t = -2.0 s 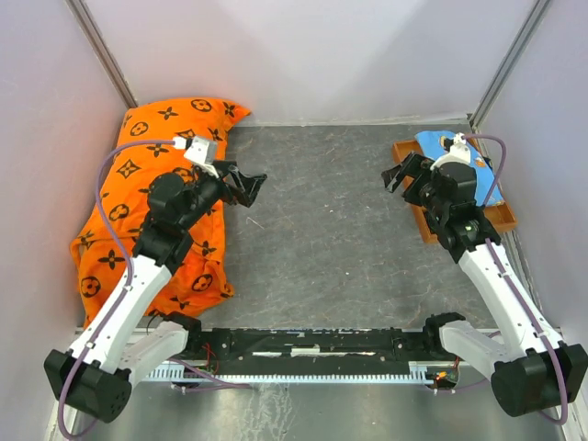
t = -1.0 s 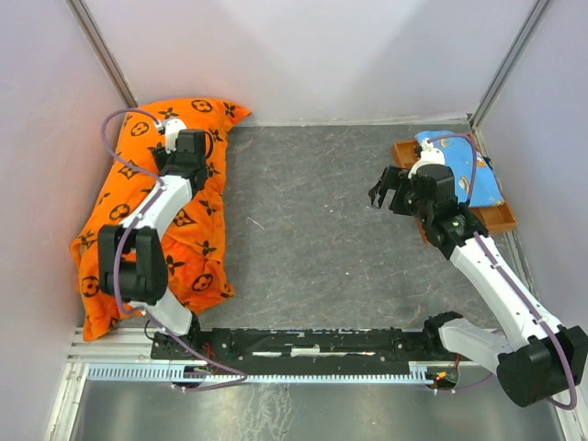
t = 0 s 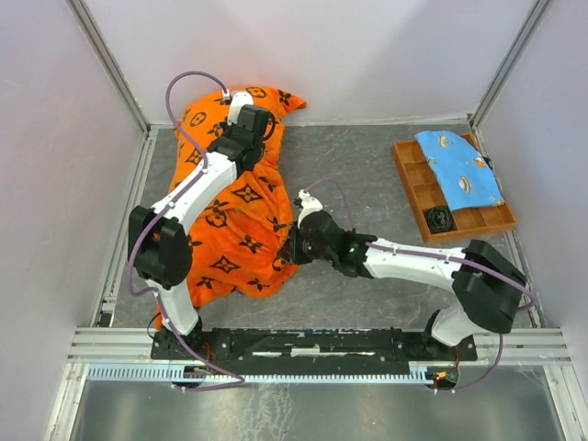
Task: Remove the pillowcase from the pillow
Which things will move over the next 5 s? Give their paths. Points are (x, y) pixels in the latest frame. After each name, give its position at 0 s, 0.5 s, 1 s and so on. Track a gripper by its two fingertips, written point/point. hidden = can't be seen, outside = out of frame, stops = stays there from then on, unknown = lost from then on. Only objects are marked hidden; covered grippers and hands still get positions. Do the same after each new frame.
orange patterned pillowcase: (230, 200) (234, 197) (238, 194) (242, 191) (246, 188) (250, 185) (254, 182) (255, 180) (253, 181) stops
wooden compartment tray: (454, 188) (451, 184) (448, 180) (445, 176) (442, 172) (439, 168) (436, 164) stops
blue patterned cloth: (460, 169) (457, 165) (454, 162) (451, 158) (448, 154) (445, 151) (442, 147) stops
black coiled cord: (439, 219) hidden hidden hidden hidden hidden hidden hidden (424, 191) stops
robot's left gripper: (230, 144)/(230, 144) (215, 132)/(215, 132) (207, 156)/(239, 157) (215, 177)/(247, 180) (215, 174)/(248, 177) (228, 151)/(260, 154) (300, 161)/(328, 175) (273, 163)/(301, 173) (246, 174)/(272, 179) (230, 165)/(259, 167) (263, 165)/(285, 180)
robot's right gripper: (279, 252)/(281, 252) (333, 167)/(333, 167) (378, 170)/(407, 176) (398, 195)/(420, 198) (402, 192)/(402, 192) (393, 174)/(393, 174) (386, 150)/(411, 153) (320, 173)/(342, 177) (318, 185)/(319, 185) (351, 208)/(351, 208) (347, 213)/(370, 213)

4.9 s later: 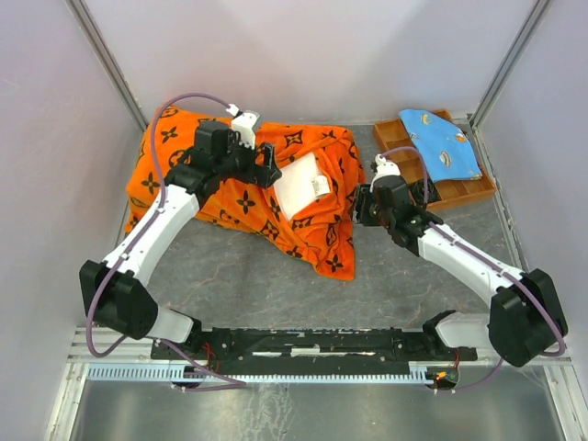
robot's left gripper: (255, 163)/(281, 174) (217, 118)/(251, 126) (211, 132)/(238, 129) (236, 124)/(270, 125) (252, 132)/(278, 123) (265, 126)/(287, 119) (288, 137)/(303, 131) (288, 140)/(303, 136) (314, 208)/(335, 214) (290, 205)/(317, 203) (288, 197)/(316, 193)
robot's right gripper: (349, 210)/(363, 211) (344, 210)/(371, 210) (340, 206)/(367, 205) (323, 178)/(351, 178) (327, 187)/(336, 187) (340, 187)/(349, 187) (329, 150)/(340, 149) (330, 161)/(332, 161) (351, 176)/(351, 176) (357, 196)/(357, 196) (357, 210)/(357, 210)

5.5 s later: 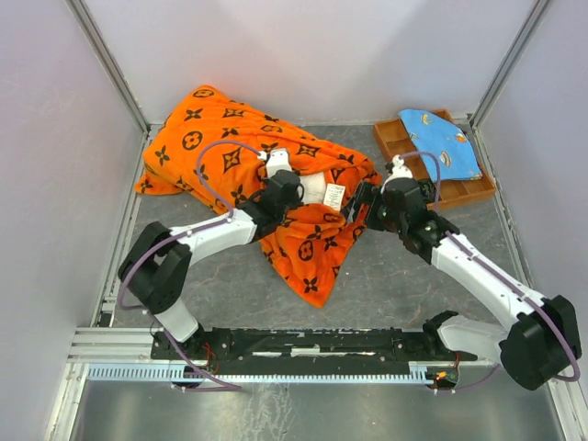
orange patterned pillowcase: (253, 182) (243, 183) (237, 184) (236, 184) (236, 184) (233, 185) (229, 185) (223, 188) (227, 191) stops
white pillow: (246, 167) (234, 169) (228, 169) (228, 169) (227, 171) (223, 175) (218, 175) (215, 177) (222, 178) (227, 184) (227, 184)
robot's left gripper: (292, 190)/(294, 190) (262, 193)/(264, 193) (263, 192)/(265, 192) (265, 188)/(267, 187) (261, 191)/(263, 191) (246, 184)/(247, 184) (242, 195)/(244, 194) (235, 193)/(237, 193) (233, 195)/(234, 195) (214, 187)/(214, 187) (285, 177)/(285, 177)
robot's right gripper: (342, 210)/(367, 216) (345, 149)/(366, 171) (314, 179)/(335, 193) (281, 210)/(304, 218) (277, 224)/(287, 226) (282, 264)/(282, 264) (283, 270)/(308, 257) (278, 204)/(306, 192) (340, 185)/(340, 185) (349, 208)/(350, 208) (345, 200)/(357, 204)

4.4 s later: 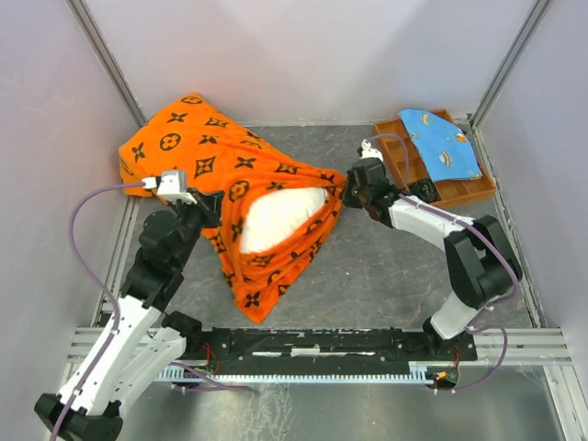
robot's left gripper: (222, 190)/(222, 190) (245, 171)/(245, 171) (318, 205)/(318, 205) (309, 217)/(309, 217) (307, 213)/(307, 213) (301, 213)/(301, 213) (275, 204)/(276, 204) (273, 206)/(300, 210) (271, 232)/(304, 230) (259, 210)/(289, 200) (278, 207)/(280, 206)
robot's right gripper: (342, 195)/(343, 196) (346, 202)/(356, 205) (348, 199)/(362, 204) (348, 200)/(362, 205) (346, 199)/(364, 204) (351, 200)/(352, 200) (333, 188)/(354, 186) (325, 198)/(345, 195) (342, 200)/(368, 203) (345, 201)/(372, 205) (346, 203)/(373, 206)

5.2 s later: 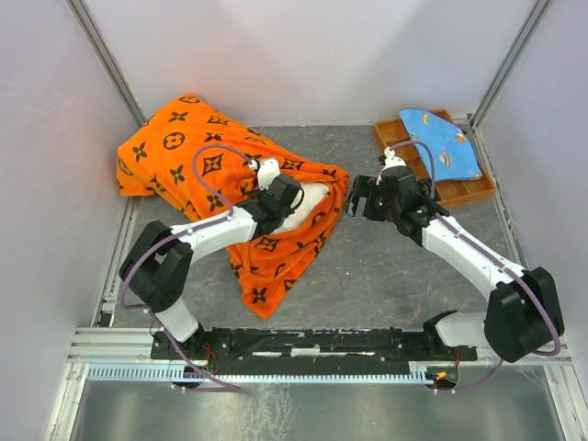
orange patterned pillowcase: (231, 191) (227, 194) (224, 197) (223, 198) (224, 196) (225, 191) (227, 186) (231, 180) (227, 174) stops
white pillow: (228, 179) (222, 180) (221, 181) (224, 180) (226, 177) (226, 173) (227, 168) (226, 161) stops
robot's left gripper: (279, 205)/(280, 205) (270, 199)/(271, 199) (262, 202)/(262, 202) (260, 196)/(260, 196) (263, 180)/(263, 180) (276, 166)/(276, 166) (270, 168)/(270, 168) (258, 131)/(259, 131) (260, 131)/(260, 131) (263, 137)/(263, 137) (262, 142)/(262, 142)
robot's right gripper: (344, 206)/(371, 209) (323, 199)/(348, 200) (308, 193)/(322, 192) (331, 210)/(331, 210) (317, 207)/(339, 206) (285, 210)/(309, 201) (266, 231)/(266, 231) (270, 292)/(271, 291) (287, 216)/(308, 212) (286, 173)/(290, 187) (281, 167)/(285, 177)

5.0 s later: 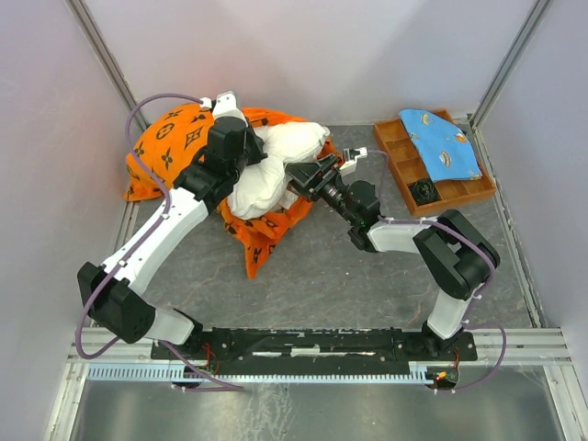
orange patterned pillowcase: (226, 175) (223, 175) (223, 175) (222, 173) (222, 172) (231, 173) (235, 174) (245, 176) (262, 181) (272, 184) (278, 187)
white pillow: (229, 163) (231, 164) (232, 169) (232, 173) (233, 175) (245, 178) (250, 179) (260, 182) (277, 187) (287, 191) (293, 195)
robot's left gripper: (262, 142)/(262, 142) (267, 153)/(267, 153) (271, 162)/(271, 162) (276, 184)/(276, 184) (264, 188)/(290, 187) (259, 160)/(285, 158) (246, 125)/(272, 122) (243, 126)/(271, 123) (241, 126)/(270, 125) (251, 128)/(280, 129) (269, 130)/(302, 131)
robot's right gripper: (281, 167)/(285, 177) (281, 170)/(290, 177) (286, 171)/(297, 184) (283, 171)/(295, 185) (294, 178)/(294, 178) (314, 180)/(314, 180) (314, 184)/(314, 184) (320, 191)/(320, 191) (342, 196)/(342, 196) (352, 203)/(352, 203) (354, 206)/(354, 206)

